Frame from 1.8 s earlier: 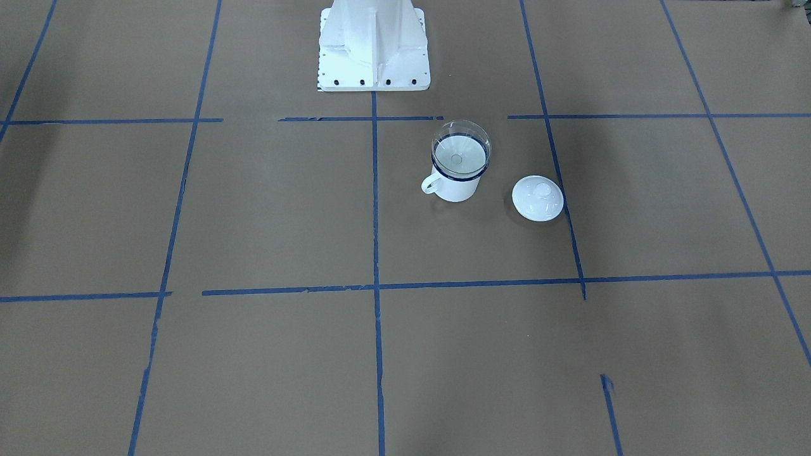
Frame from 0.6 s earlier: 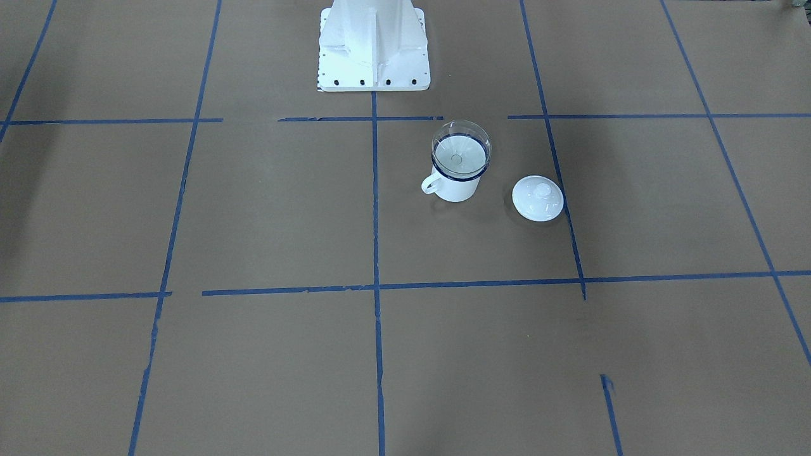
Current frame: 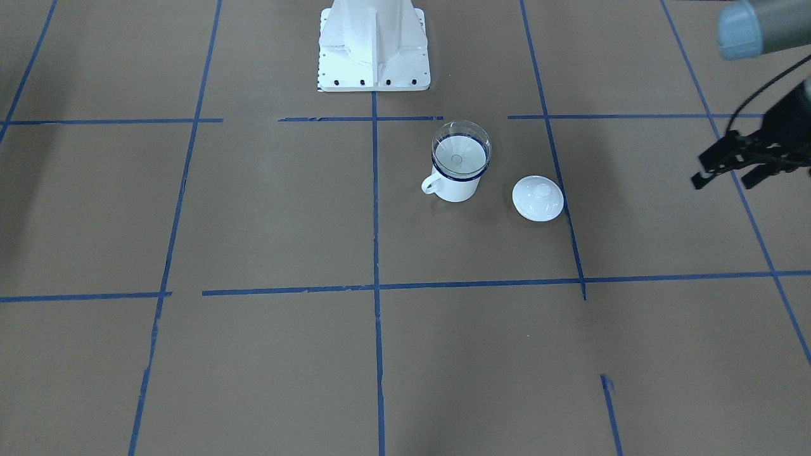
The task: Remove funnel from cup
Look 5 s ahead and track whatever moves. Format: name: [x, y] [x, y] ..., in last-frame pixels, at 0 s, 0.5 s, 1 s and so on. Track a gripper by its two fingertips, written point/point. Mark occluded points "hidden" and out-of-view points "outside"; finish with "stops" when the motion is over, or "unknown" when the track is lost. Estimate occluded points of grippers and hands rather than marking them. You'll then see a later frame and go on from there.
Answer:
clear plastic funnel: [461, 148] [461, 148] [461, 148] [461, 148] [462, 148] [465, 147] [469, 146] [475, 146] [488, 148] [502, 208] [516, 295]
robot's left gripper: [743, 186]/[696, 185] [613, 186]/[566, 188] [541, 170]/[494, 177] [499, 161]/[453, 170] [474, 166]/[434, 174] [458, 166]/[431, 171] [446, 162]/[444, 162] [445, 144]/[443, 144] [460, 150]/[458, 150] [481, 214]/[479, 215] [503, 314]/[502, 315]

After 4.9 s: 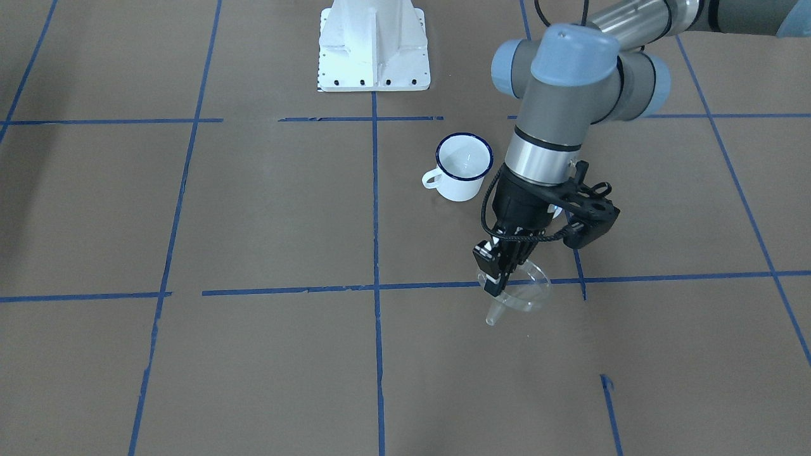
clear plastic funnel: [514, 289] [524, 320] [534, 352] [530, 358] [523, 357] [516, 355] stops
robot's left gripper: [495, 295]/[493, 296] [541, 366]/[540, 367] [535, 369]/[534, 370] [518, 356]/[516, 358] [522, 329]/[504, 342] [552, 250]/[517, 267] [574, 191]/[536, 202] [562, 188]/[528, 199] [555, 186]/[523, 197] [557, 183]/[528, 194] [554, 185]/[529, 194]

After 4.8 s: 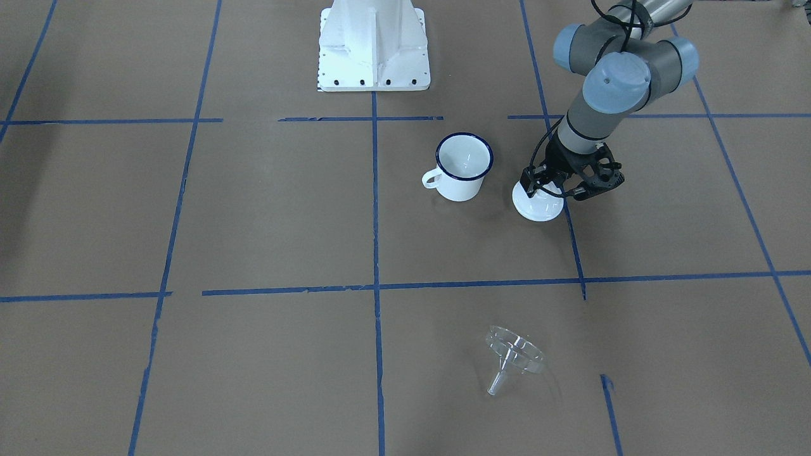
white round lid: [537, 198] [537, 189] [537, 181] [537, 173] [508, 157] [482, 145] [476, 147] [469, 149] stops
robot's left gripper: [555, 184]/[529, 194] [552, 186]/[530, 193] [547, 184]/[533, 189] [547, 158]/[532, 164] [508, 136]/[493, 143] [481, 132]/[466, 139] [475, 134]/[460, 142] stops

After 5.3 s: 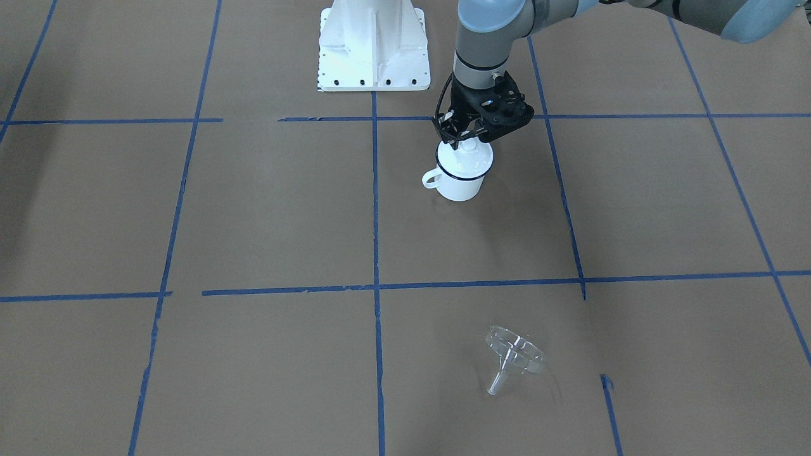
robot's left gripper: [479, 135]/[454, 147] [493, 132]/[453, 148] [582, 164]/[531, 173] [783, 195]/[720, 197] outside outside outside stops

